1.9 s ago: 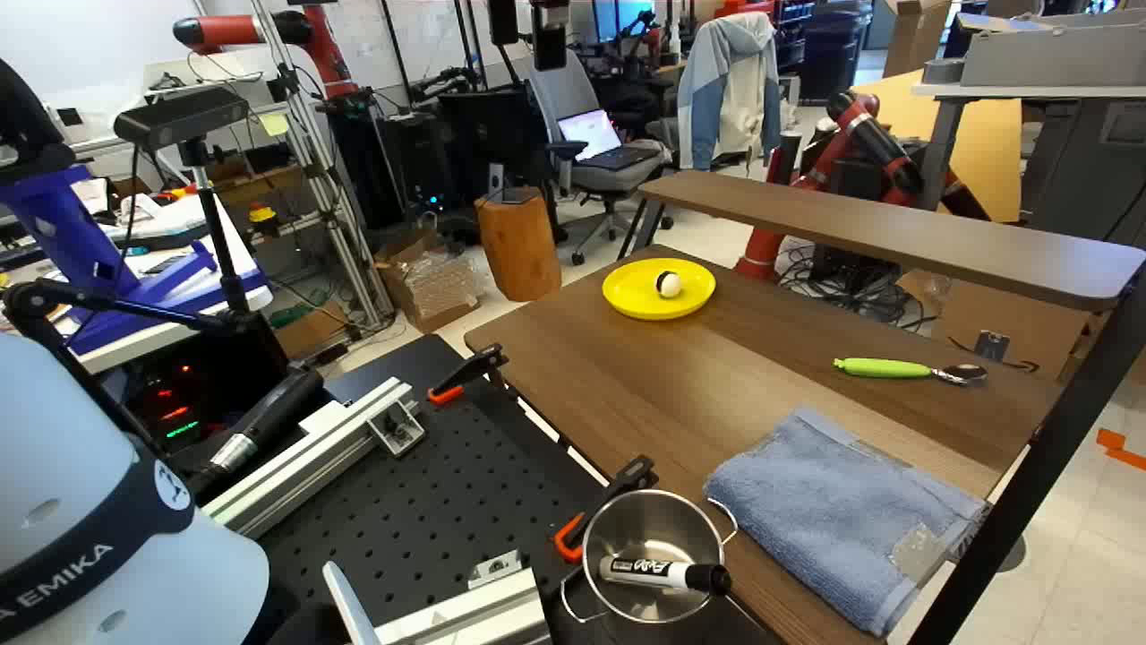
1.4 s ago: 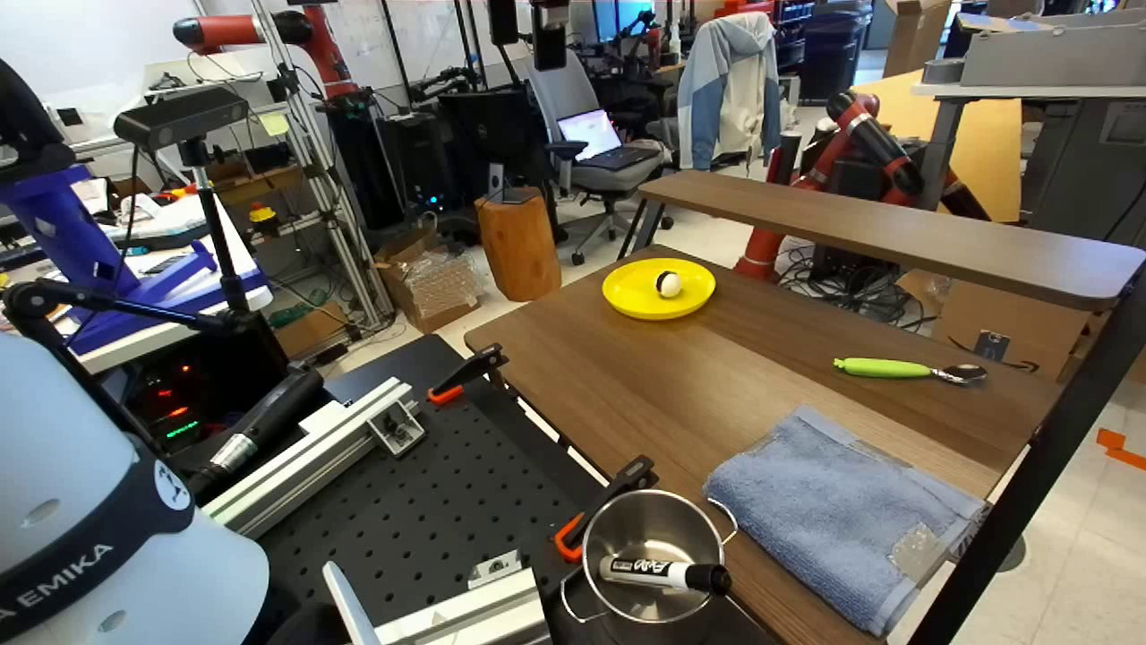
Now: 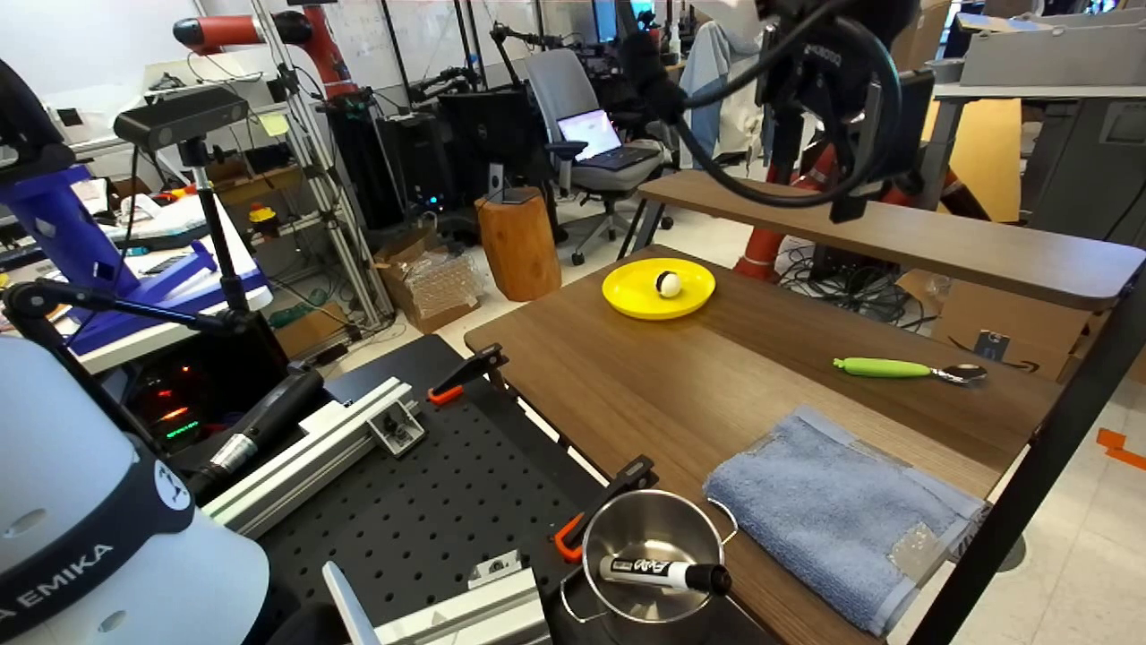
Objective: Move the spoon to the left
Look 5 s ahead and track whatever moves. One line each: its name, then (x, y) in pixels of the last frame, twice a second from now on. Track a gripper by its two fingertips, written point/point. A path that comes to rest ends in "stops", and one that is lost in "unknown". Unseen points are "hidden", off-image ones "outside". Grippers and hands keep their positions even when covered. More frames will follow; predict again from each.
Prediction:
spoon with green handle: (910, 369) (910, 369) (910, 369) (910, 369) (910, 369) (910, 369) (910, 371) (911, 373) (913, 374) (906, 368) (875, 363)
gripper: (847, 218)/(789, 167) (921, 281)/(873, 223) (963, 340)/(920, 278) (926, 368)/(900, 309) (921, 400)/(899, 342) (921, 397)/(900, 341) (926, 407)/(906, 353) (936, 400)/(924, 372) (933, 387)/(931, 381) (933, 380)/(930, 375) (901, 374)/(897, 369)

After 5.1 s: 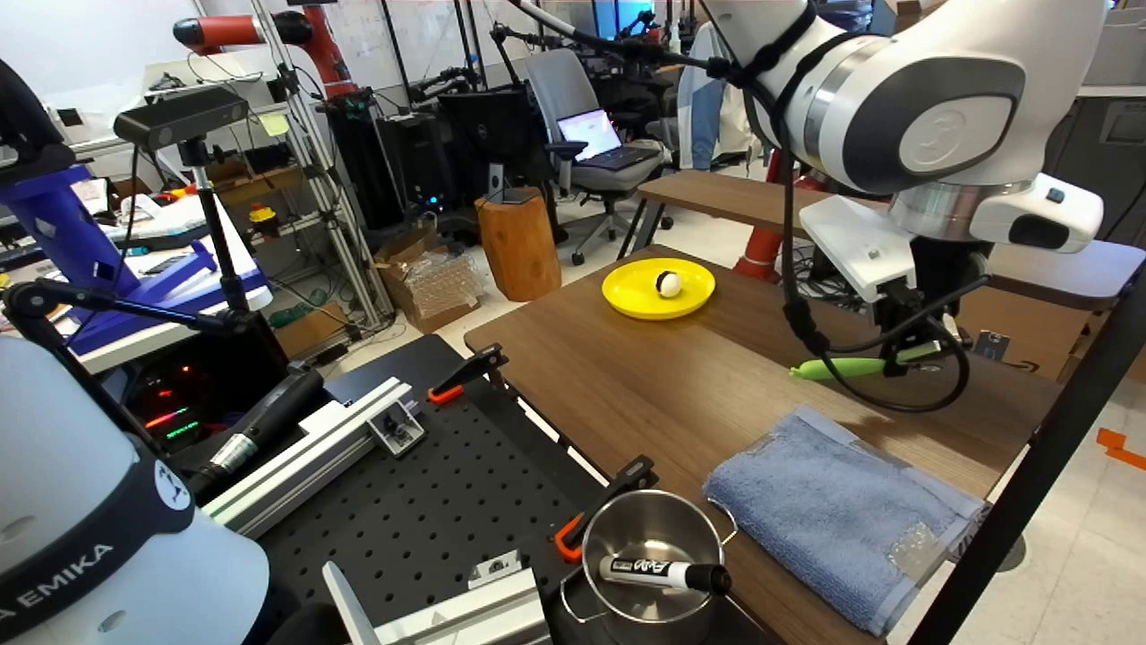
spoon with green handle: (870, 362) (800, 342) (723, 348) (681, 343) (643, 333) (601, 328) (581, 333) (581, 339) (593, 346) (606, 353) (608, 359)
gripper: (893, 374)/(889, 369) (817, 351)/(811, 347) (733, 352)/(726, 350) (691, 345)/(684, 345) (653, 335)/(646, 337) (606, 325)/(600, 328) (574, 331)/(569, 334) (570, 331)/(566, 333) (588, 331)/(584, 334) (590, 351)/(587, 352) (606, 346)/(593, 355)

